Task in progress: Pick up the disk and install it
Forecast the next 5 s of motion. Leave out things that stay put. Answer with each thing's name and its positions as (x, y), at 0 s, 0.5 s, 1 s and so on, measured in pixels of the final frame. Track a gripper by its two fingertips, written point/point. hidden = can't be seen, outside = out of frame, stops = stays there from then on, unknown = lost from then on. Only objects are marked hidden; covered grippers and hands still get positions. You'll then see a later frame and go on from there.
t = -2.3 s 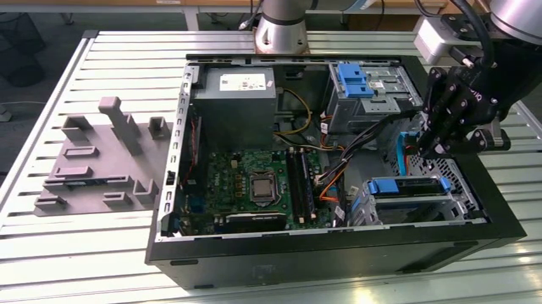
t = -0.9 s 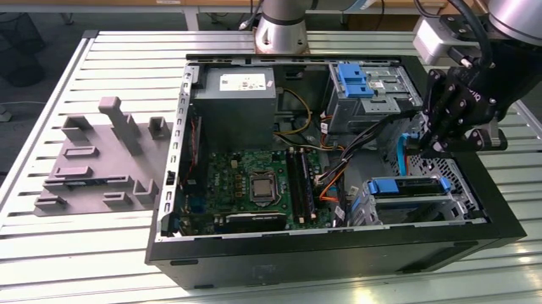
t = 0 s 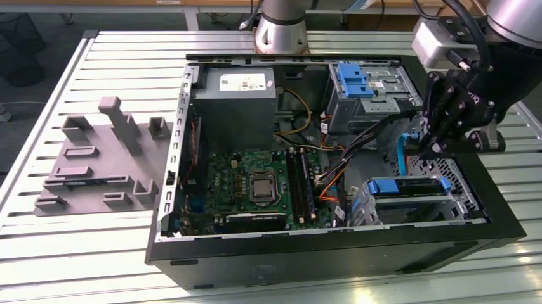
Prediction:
black power connector with red wires: (412, 152) (414, 156) (416, 160) (419, 166) (420, 171) (421, 176) stops
gripper: (425, 152)/(427, 155) (423, 155)/(425, 159) (423, 159)/(425, 163) (424, 165)/(426, 169) (424, 170)/(426, 174) (424, 172)/(426, 176) stops

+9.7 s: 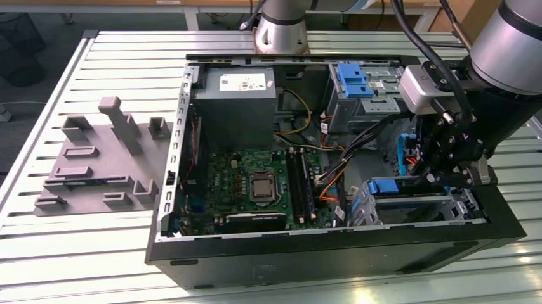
gripper: (419, 174)/(423, 183) (422, 171)/(426, 180) (423, 170)/(428, 178) (425, 174)/(426, 174) (426, 173)/(426, 174) (426, 173)/(426, 174) (426, 173)/(426, 174) (422, 173)/(422, 174) (425, 169)/(425, 170) (421, 168)/(421, 169) (416, 166)/(416, 167)

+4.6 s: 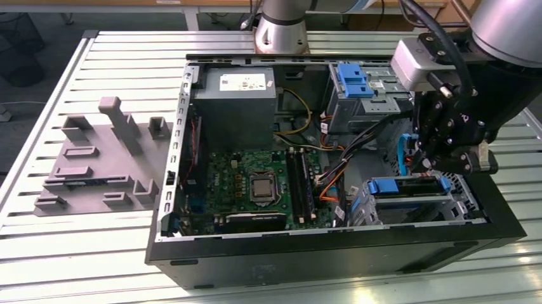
gripper: (419, 168)/(419, 169) (416, 165)/(416, 166) (420, 156)/(421, 157) (425, 148)/(425, 148) (424, 148)/(425, 148) (422, 146)/(422, 146) (418, 138)/(418, 138) (417, 136)/(417, 136) stops

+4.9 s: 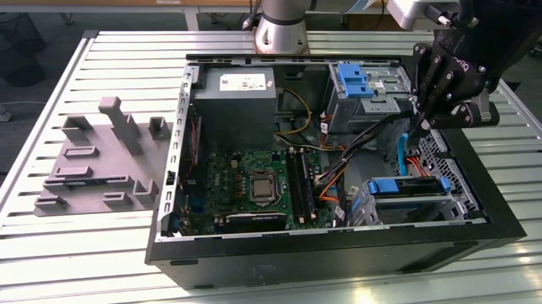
gripper: (416, 134)/(416, 135) (407, 104)/(435, 154) (407, 107)/(433, 153) (408, 110)/(431, 152) (408, 113)/(429, 150) (409, 116)/(426, 149) (409, 118)/(425, 147) (410, 121)/(423, 145) (412, 127)/(420, 140) stops

